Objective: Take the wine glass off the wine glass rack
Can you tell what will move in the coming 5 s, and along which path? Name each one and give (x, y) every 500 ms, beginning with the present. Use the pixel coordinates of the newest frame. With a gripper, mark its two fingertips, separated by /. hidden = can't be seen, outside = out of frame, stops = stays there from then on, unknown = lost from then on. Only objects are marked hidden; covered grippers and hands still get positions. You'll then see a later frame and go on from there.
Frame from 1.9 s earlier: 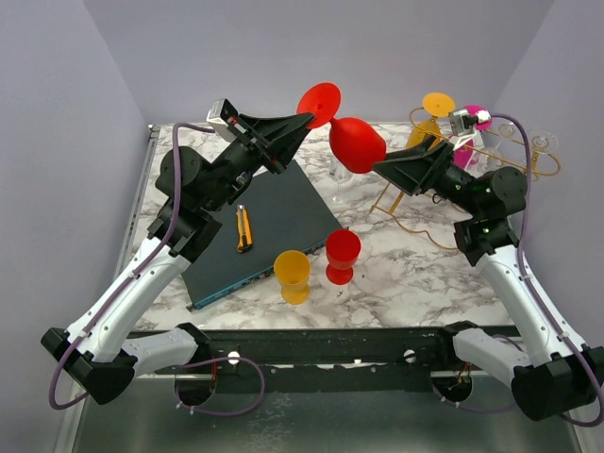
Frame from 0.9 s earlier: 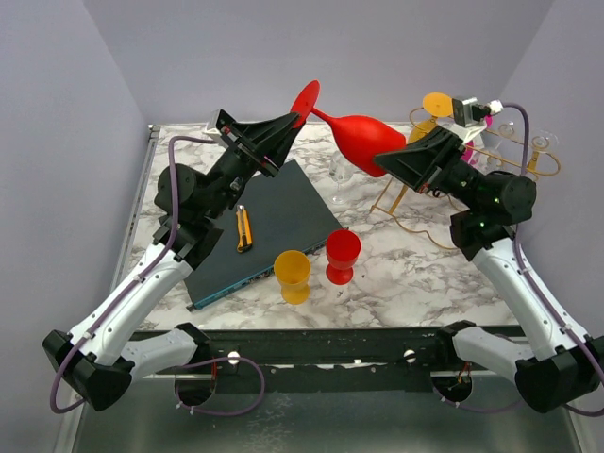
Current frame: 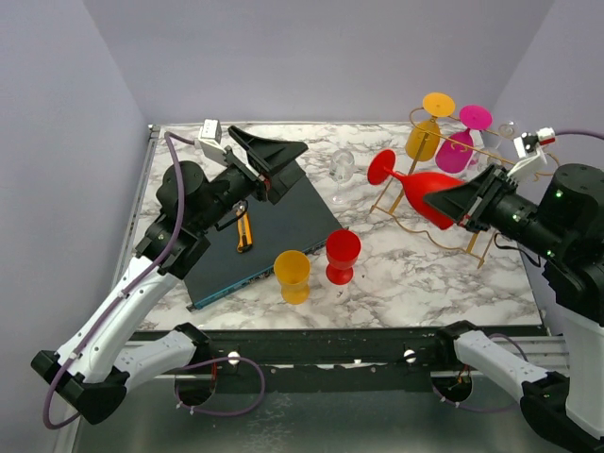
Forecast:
red plastic wine glass: (423, 192) (423, 232) (411, 245) (396, 244) (387, 242) (383, 239) (380, 236) (377, 232) stops
robot's left gripper: (303, 169)/(306, 145) (293, 171)/(310, 154) (287, 174)/(311, 161) (271, 169)/(297, 156) (263, 167)/(290, 154) (259, 163)/(285, 150) (259, 161)/(284, 147) (260, 159)/(286, 145) (263, 155)/(288, 141) (267, 156)/(292, 142) (322, 158)/(346, 145)
robot's right gripper: (425, 195)/(425, 195) (420, 234)/(420, 234) (407, 241)/(407, 241) (385, 243)/(385, 243) (373, 235)/(373, 235) (368, 232)/(372, 233) (363, 221)/(372, 222) (363, 212)/(375, 213) (378, 143)/(408, 148) (425, 112)/(456, 120) (444, 120)/(476, 133)

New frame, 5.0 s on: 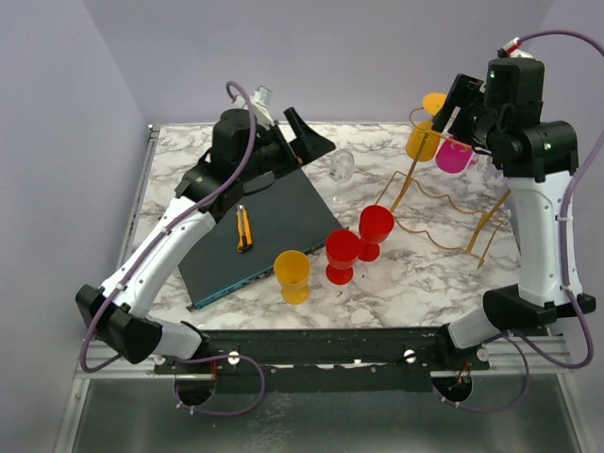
gold wire glass rack: (459, 183) (459, 183) (459, 183) (459, 183) (459, 182) (457, 179) (447, 172) (438, 164) (435, 161) stops
yellow plastic wine glass: (427, 130) (427, 130) (427, 130) (427, 130) (428, 129) (431, 126) (427, 118) (417, 110) (415, 107) (413, 106) (419, 103)
pink plastic wine glass: (461, 142) (461, 142) (461, 142) (461, 142) (461, 141) (463, 138) (456, 132) (445, 125) stops
clear wine glass: hidden hidden hidden (521, 172) (521, 171) (519, 170) (510, 166) (500, 160) (497, 157) stops
clear wine glass: (494, 158) (494, 158) (494, 158) (494, 158) (494, 157) (493, 154) (485, 148) (474, 141) (471, 138) stops
robot's left gripper: (309, 158)/(333, 145) (383, 145)/(400, 133) (411, 138)/(423, 128) (419, 139)/(426, 131) (426, 133)/(427, 132) (425, 125)/(426, 123) (411, 113)/(412, 112) (400, 104)/(401, 103) (396, 101)/(397, 100) (396, 99)/(396, 98) (394, 95)/(395, 94)
robot's right gripper: (439, 118)/(470, 129) (488, 148)/(518, 170) (481, 132)/(515, 157) (486, 107)/(522, 131) (482, 128)/(517, 150) (487, 142)/(523, 164) (489, 146)/(526, 168) (514, 151)/(545, 173) (512, 155)/(537, 177) (510, 154)/(533, 175) (504, 158)/(524, 178)

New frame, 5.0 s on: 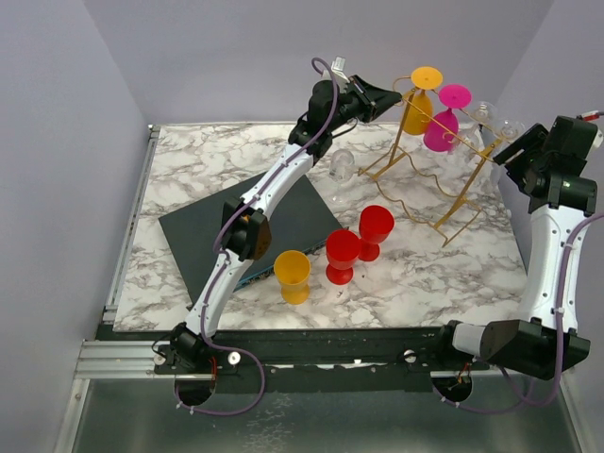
clear wine glass: (493, 160) (488, 160) (484, 158) (479, 156) (484, 149) (485, 147) stops
clear wine glass: (470, 138) (466, 137) (463, 134) (459, 132) (463, 130) stops
robot's left gripper: (394, 94)/(394, 93) (387, 86)/(387, 85) (382, 83)/(383, 82) (382, 83)/(383, 82) (371, 81)/(376, 75) (366, 74)/(371, 66) (366, 85)/(372, 78) (344, 103)/(353, 97) (323, 130)/(332, 124) (318, 127)/(327, 121) (317, 129)/(326, 124)
robot's right gripper: (503, 158)/(523, 178) (494, 153)/(512, 171) (479, 147)/(496, 164) (494, 127)/(516, 149) (512, 115)/(529, 140) (512, 124)/(522, 144) (519, 120)/(527, 137) (516, 119)/(521, 131) (515, 119)/(517, 127) (514, 119)/(515, 125) (513, 120)/(514, 123)

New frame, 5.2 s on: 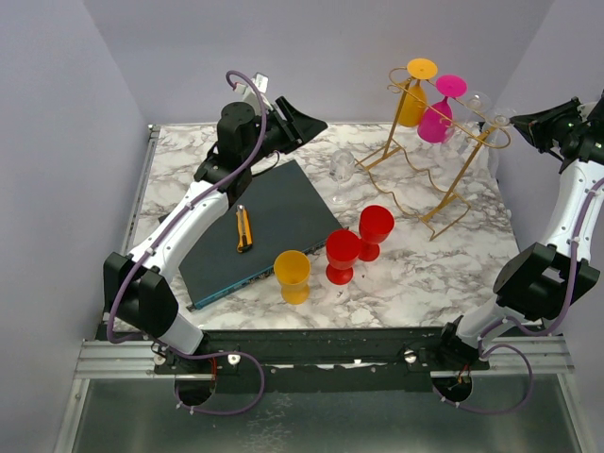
clear wine glass: (492, 147) (494, 145) (497, 142) (498, 138) (498, 134) (516, 130) (527, 148) (497, 172) (463, 186) (456, 172) (459, 161)
robot's left gripper: (316, 129)/(325, 124) (316, 128)/(325, 123) (315, 127)/(324, 122) (315, 127)/(323, 122) (315, 127)/(323, 122) (315, 128)/(324, 123) (320, 140)/(329, 136) (347, 183)/(362, 190) (389, 192)/(402, 217) (412, 158)/(425, 190) (436, 140)/(448, 172)
robot's right gripper: (514, 121)/(514, 121) (515, 120)/(515, 120) (525, 117)/(525, 117) (529, 111)/(529, 111) (531, 108)/(531, 108) (545, 102)/(545, 102) (554, 120)/(554, 120) (513, 158)/(513, 158) (491, 159)/(491, 159) (491, 144)/(491, 144) (495, 133)/(495, 133)

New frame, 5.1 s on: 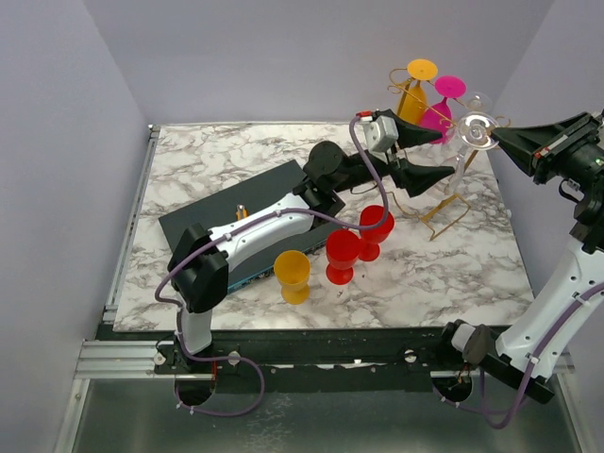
clear wine glass: (460, 159) (461, 155) (460, 155) (453, 157) (376, 115) (288, 98) (268, 112) (266, 111) (266, 112) stops
robot's left gripper: (441, 135)/(453, 167) (463, 126)/(473, 154) (478, 141)/(481, 151) (468, 140)/(470, 142) (378, 84)/(381, 84) (273, 78)/(273, 75) (258, 100)/(257, 97) (257, 98)/(255, 95) (257, 98)/(255, 95) (261, 108)/(259, 105) (261, 108)/(260, 106)
robot's right gripper: (495, 132)/(495, 132) (495, 128)/(495, 128) (493, 128)/(493, 128) (467, 115)/(467, 118) (452, 79)/(453, 105) (341, 113)/(358, 126) (308, 129)/(325, 133) (312, 124)/(328, 128) (298, 114)/(316, 117) (291, 116)/(300, 117) (297, 119)/(297, 119)

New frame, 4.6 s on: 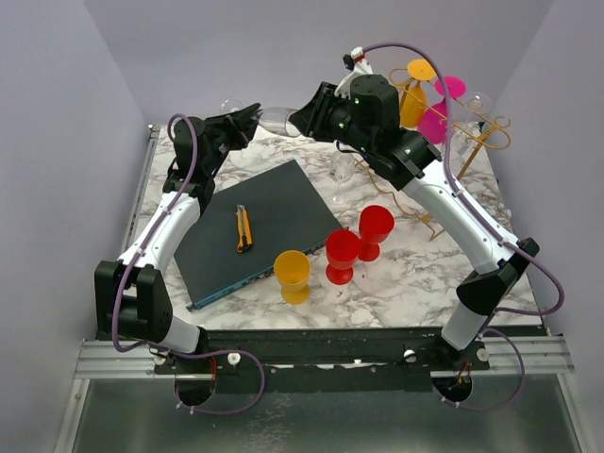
clear wine glass: (267, 118) (268, 116) (285, 107) (310, 124) (350, 151) (359, 176) (363, 187) (365, 192) stops
robot's left gripper: (261, 109)/(260, 106) (262, 109)/(260, 106) (279, 133)/(269, 104) (271, 156)/(271, 127) (261, 166)/(269, 139) (255, 161)/(266, 135) (253, 161)/(266, 136) (251, 159)/(265, 135) (250, 157)/(265, 134) (249, 158)/(263, 135) (247, 161)/(263, 138)
robot's right gripper: (292, 116)/(299, 117) (298, 119)/(298, 119) (314, 110)/(314, 110) (340, 125)/(340, 125) (379, 153)/(379, 153) (385, 169)/(385, 169) (389, 175)/(389, 175) (386, 178)/(386, 178) (385, 181)/(385, 181) (383, 183)/(384, 183) (376, 175)/(386, 175)

